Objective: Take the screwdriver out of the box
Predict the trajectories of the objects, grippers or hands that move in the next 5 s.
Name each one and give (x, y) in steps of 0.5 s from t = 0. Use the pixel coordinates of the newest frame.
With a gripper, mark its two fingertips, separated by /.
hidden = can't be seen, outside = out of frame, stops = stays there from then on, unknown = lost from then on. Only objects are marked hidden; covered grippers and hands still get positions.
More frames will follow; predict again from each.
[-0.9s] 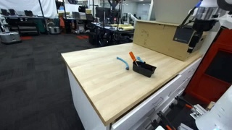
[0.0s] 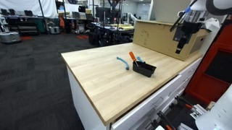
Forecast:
orange-handled screwdriver: (135, 61) (135, 61) (135, 61) (135, 61) (135, 61) (135, 61) (135, 61) (135, 61) (135, 61) (134, 59) (128, 58)
gripper: (181, 47)/(178, 53) (165, 50)/(162, 55) (154, 51)/(149, 55) (146, 52)/(140, 55) (145, 52)/(139, 56) (141, 56)/(134, 59) (137, 57)/(130, 59) (136, 59)/(131, 60) (134, 59)/(131, 60) (133, 55)/(130, 56) (126, 56)/(123, 58)

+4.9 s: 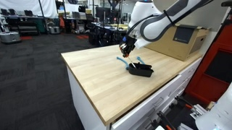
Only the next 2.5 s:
orange-handled screwdriver: (129, 58) (127, 62) (125, 67) (122, 72) (122, 76) (121, 78)
gripper: (127, 55)/(124, 56) (125, 58)/(123, 61) (124, 64)/(122, 67) (120, 72)/(119, 74) (120, 75)/(118, 77) (119, 67)/(114, 72)

